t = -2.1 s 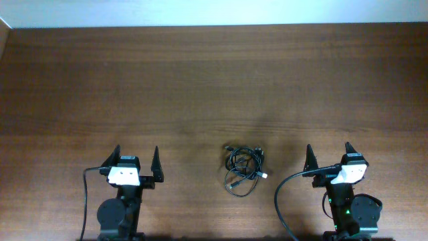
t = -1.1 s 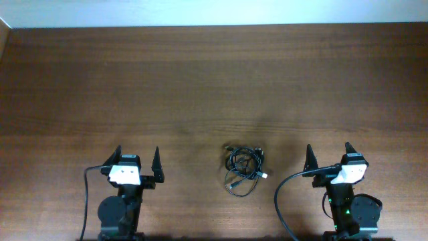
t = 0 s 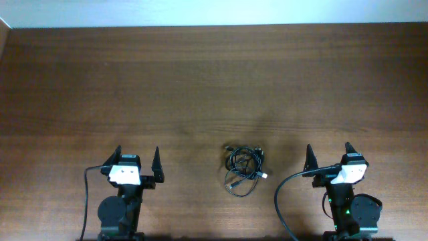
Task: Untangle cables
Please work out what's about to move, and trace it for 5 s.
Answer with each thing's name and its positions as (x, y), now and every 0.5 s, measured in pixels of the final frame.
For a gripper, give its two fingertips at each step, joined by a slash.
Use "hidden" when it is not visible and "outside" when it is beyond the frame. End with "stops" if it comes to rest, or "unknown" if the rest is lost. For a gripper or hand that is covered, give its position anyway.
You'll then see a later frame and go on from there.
black cable bundle: (245, 168) (245, 168) (245, 168) (245, 168) (245, 168) (245, 168) (245, 168) (247, 169) (250, 172) (252, 173) (241, 144)
robot's left gripper: (120, 147)/(156, 149) (121, 146)/(157, 148) (120, 142)/(158, 147) (122, 134)/(159, 138) (147, 116)/(178, 119) (164, 126)/(189, 126) (189, 142)/(213, 135) (201, 154)/(231, 158) (221, 158)/(247, 161) (241, 164)/(247, 165) (227, 135)/(227, 135)

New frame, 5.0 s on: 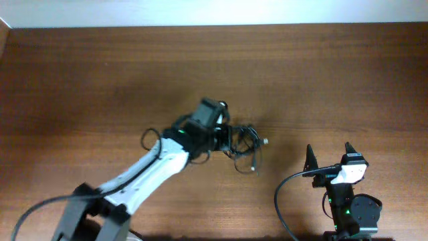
black cable bundle: (243, 145) (217, 134) (189, 145) (195, 149) (209, 151) (254, 140) (255, 153) (230, 145) (264, 157) (275, 171) (277, 168)
robot's left gripper: (229, 138)/(229, 138) (207, 130)/(207, 130) (174, 147)/(175, 146) (179, 149)/(179, 149) (194, 150)/(194, 150) (240, 133)/(240, 133) (236, 133)/(236, 133) (194, 125)/(194, 125) (257, 141)/(257, 141) (258, 150)/(258, 150) (240, 142)/(268, 142)
robot's right gripper: (309, 145)/(345, 143) (309, 145)/(345, 143) (309, 145)/(345, 143) (309, 145)/(345, 143) (282, 163)/(287, 162) (283, 157)/(283, 164) (278, 164)/(278, 164) (276, 170)/(279, 172) (277, 166)/(281, 173) (277, 171)/(277, 172) (286, 163)/(286, 164)

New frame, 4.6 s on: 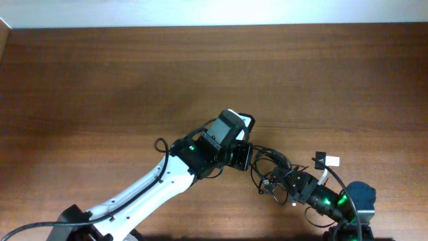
black cable bundle: (273, 172) (279, 167) (276, 164) (276, 158) (276, 154) (276, 158) (276, 161) (265, 156) (231, 132) (232, 129) (253, 141)
robot's left gripper: (247, 150)/(250, 150) (248, 151)/(275, 146) (264, 150)/(264, 150) (237, 126)/(237, 126) (267, 150)/(267, 150) (225, 138)/(242, 127) (237, 152)/(259, 162) (248, 146)/(266, 154) (253, 152)/(253, 152) (226, 128)/(226, 128) (256, 148)/(256, 148)
robot's right gripper: (276, 170)/(276, 170) (286, 163)/(286, 163) (279, 169)/(279, 169) (275, 170)/(277, 175) (282, 165)/(283, 168) (285, 164)/(285, 165) (285, 156)/(285, 157) (279, 161)/(279, 161) (273, 159)/(273, 159) (265, 163)/(267, 165) (269, 155)/(272, 162)

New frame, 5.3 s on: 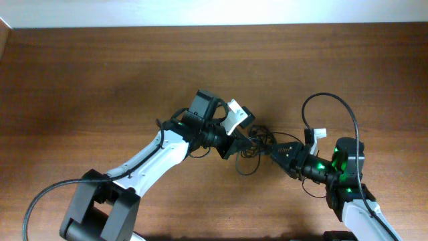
black cable bundle: (257, 145) (261, 149) (263, 142) (259, 141) (256, 142) (258, 144) (238, 139) (236, 139) (239, 141) (241, 142) (232, 136)
robot's left gripper: (251, 144)/(251, 144) (258, 153)/(258, 153) (244, 138)/(244, 138) (209, 113)/(209, 113) (241, 133)/(241, 133) (246, 139)/(246, 139) (216, 124)/(216, 124) (165, 139)/(192, 131) (206, 142)/(231, 134) (200, 98)/(227, 113) (230, 122)/(242, 141)
robot's right gripper: (268, 147)/(271, 155) (271, 153)/(271, 154) (267, 146)/(267, 146) (268, 152)/(269, 152) (268, 153)/(272, 157) (276, 159)/(277, 159) (284, 152)/(293, 163) (256, 163)/(266, 174) (261, 158)/(275, 173) stops

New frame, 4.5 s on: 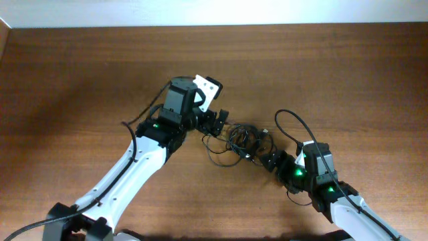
black cable bundle: (241, 142) (232, 136) (224, 129) (220, 128) (233, 146) (221, 143) (236, 159) (238, 161) stops
robot's left gripper: (200, 98)/(227, 113) (230, 122)/(242, 141) (233, 131)/(233, 131) (203, 114)/(203, 114) (235, 140)/(235, 140) (192, 128)/(192, 128) (128, 116)/(128, 116) (181, 154)/(204, 134) (203, 149)/(229, 151) (193, 138)/(222, 142) (201, 149)/(229, 153)
robot's right gripper: (261, 158)/(276, 173) (261, 158)/(276, 173) (262, 158)/(275, 173) (241, 151)/(246, 156) (246, 140)/(246, 142) (254, 143)/(255, 144) (270, 159)/(271, 160) (263, 157)/(276, 163) stops

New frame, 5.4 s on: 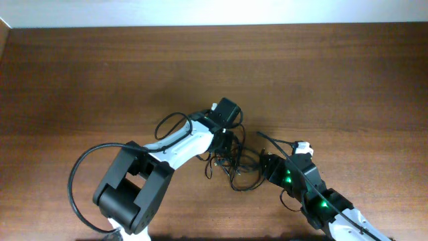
black cable bundle: (236, 161) (224, 152) (217, 143) (177, 135) (163, 122) (190, 123) (202, 136) (188, 139) (167, 135) (169, 124) (221, 145)
robot's left gripper: (215, 147)/(215, 147) (201, 131)/(201, 131) (224, 133)/(224, 133) (130, 119)/(130, 119) (94, 124)/(94, 124) (186, 112)/(186, 112) (192, 123)/(192, 123) (195, 126)/(195, 126) (157, 128)/(157, 128) (144, 114)/(144, 114) (204, 130)/(204, 130)
robot's right gripper: (263, 158)/(277, 164) (235, 163)/(249, 169) (234, 153)/(234, 153) (261, 142)/(262, 142) (316, 155)/(318, 158) (255, 149)/(258, 148) (223, 138)/(229, 136) (219, 144)/(221, 144) (293, 106)/(293, 106) (300, 130)/(301, 138) (264, 141)/(274, 151)

